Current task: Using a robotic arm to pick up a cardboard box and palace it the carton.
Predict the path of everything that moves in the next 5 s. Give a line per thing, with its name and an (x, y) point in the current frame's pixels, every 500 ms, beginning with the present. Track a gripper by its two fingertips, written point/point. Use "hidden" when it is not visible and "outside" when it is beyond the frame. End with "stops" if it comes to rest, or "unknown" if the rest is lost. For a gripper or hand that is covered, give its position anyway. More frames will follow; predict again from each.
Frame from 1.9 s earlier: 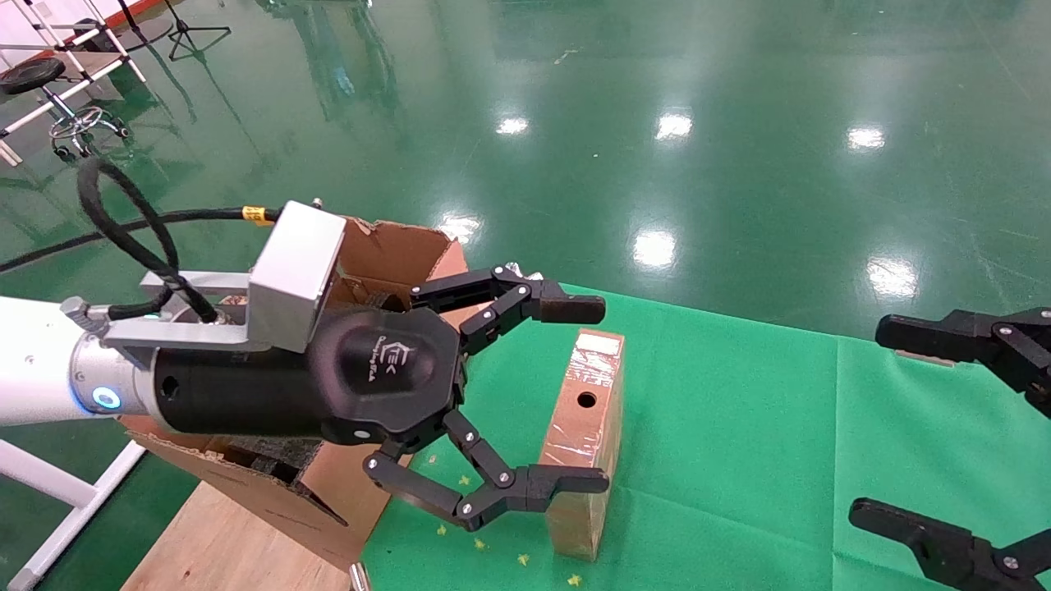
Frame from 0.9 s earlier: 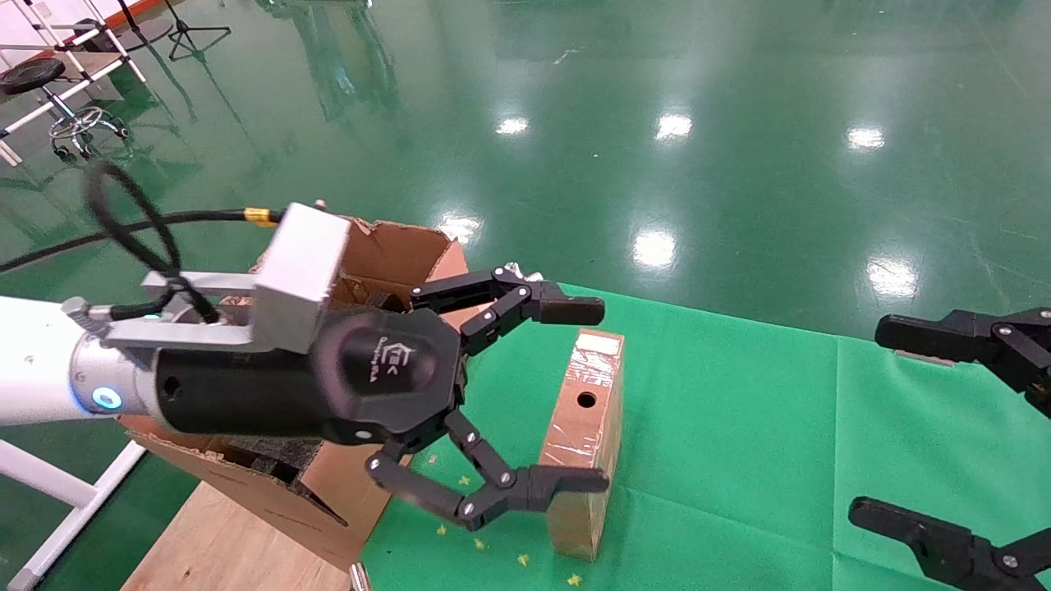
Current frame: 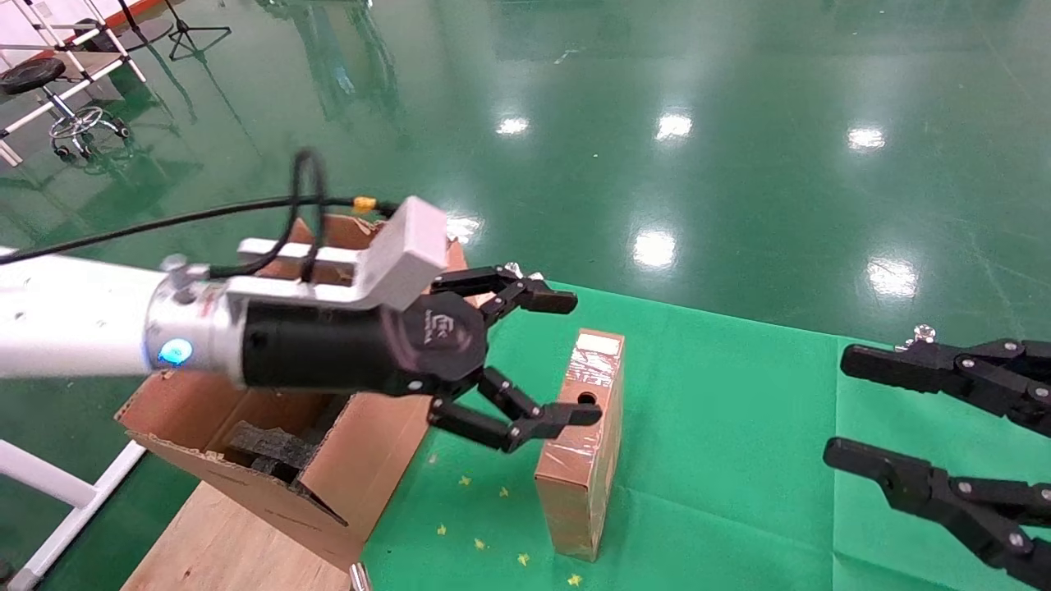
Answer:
small taped cardboard box: (581, 442) (581, 442) (581, 442) (581, 442) (581, 442) (577, 399) (572, 346) (526, 268) (336, 154) (252, 286) (252, 332)
robot's left gripper: (590, 405)/(575, 312) (596, 357)/(559, 302) (632, 403)/(581, 354) (632, 449)/(579, 395) (626, 449)/(574, 395) (626, 447)/(581, 401) (618, 413)/(593, 385) (538, 221)/(525, 209) (314, 142)/(303, 132) (254, 257)/(244, 248) (250, 304)/(239, 297)
robot's right gripper: (1024, 545)/(1037, 423) (1010, 496)/(1015, 455) (1009, 479)/(1011, 469) (1009, 479)/(1011, 469) (1010, 479)/(1011, 469) (1010, 495)/(1015, 454) (1024, 543)/(1037, 423) outside outside stops

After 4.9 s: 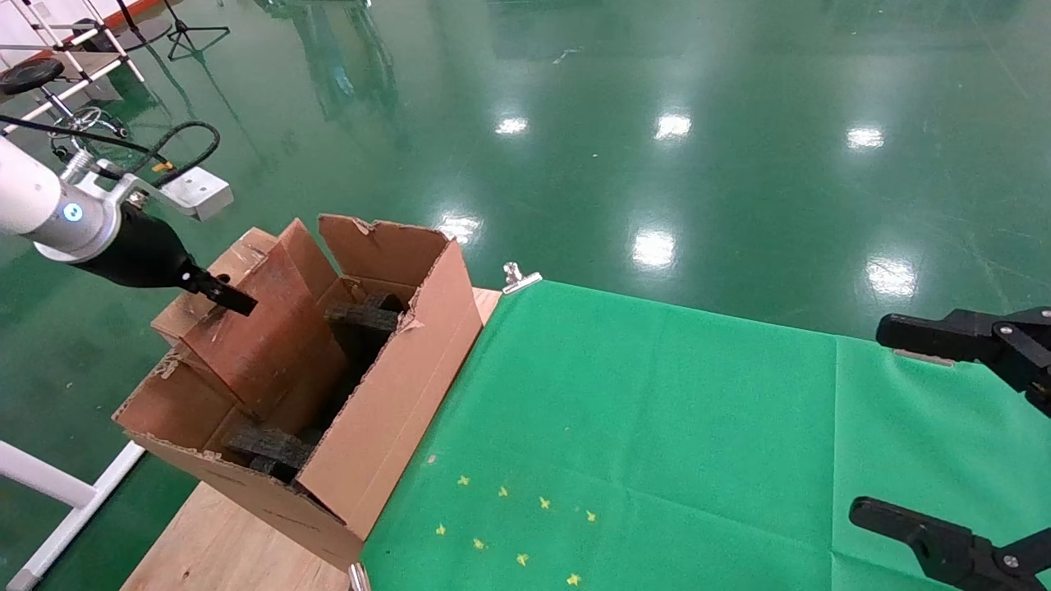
small taped cardboard box: (250, 325) (263, 358) (271, 379) (274, 378) (289, 390) (305, 403) (317, 414) stops
robot's left gripper: (248, 296)/(238, 288) (261, 333)/(251, 327) (266, 358)/(256, 352) (268, 348)/(258, 342) (274, 345)/(258, 336) (313, 301)/(282, 284) (326, 216)/(283, 190) (370, 225)/(328, 196) (455, 247)/(420, 209) (526, 286)/(499, 229) (577, 370)/(563, 271)

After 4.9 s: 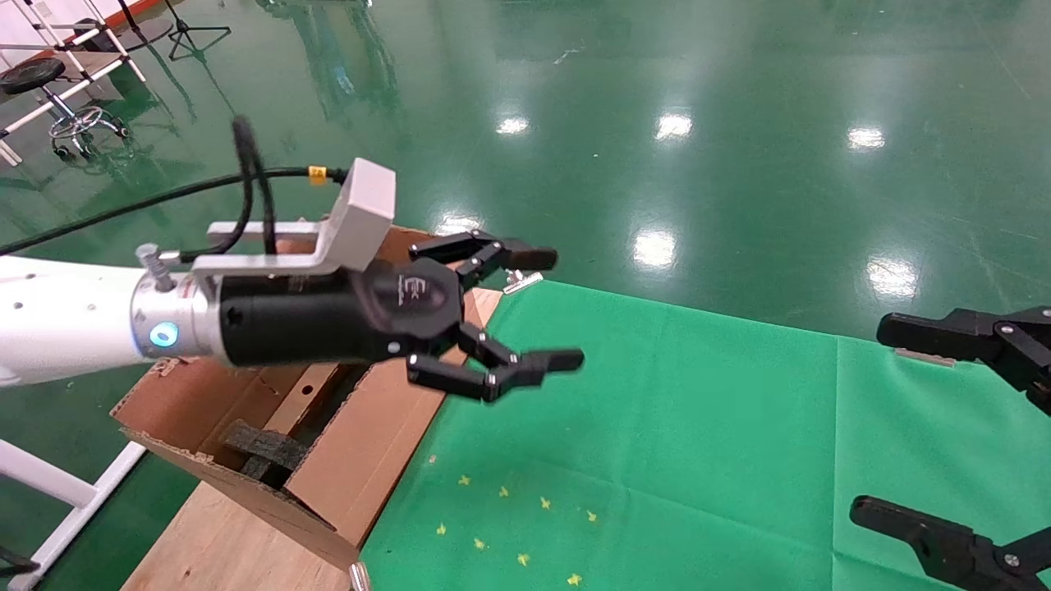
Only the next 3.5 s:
robot's left gripper: (569, 347)/(552, 259) (587, 479)/(591, 327) (586, 486)/(591, 330) (587, 475)/(590, 325) stops

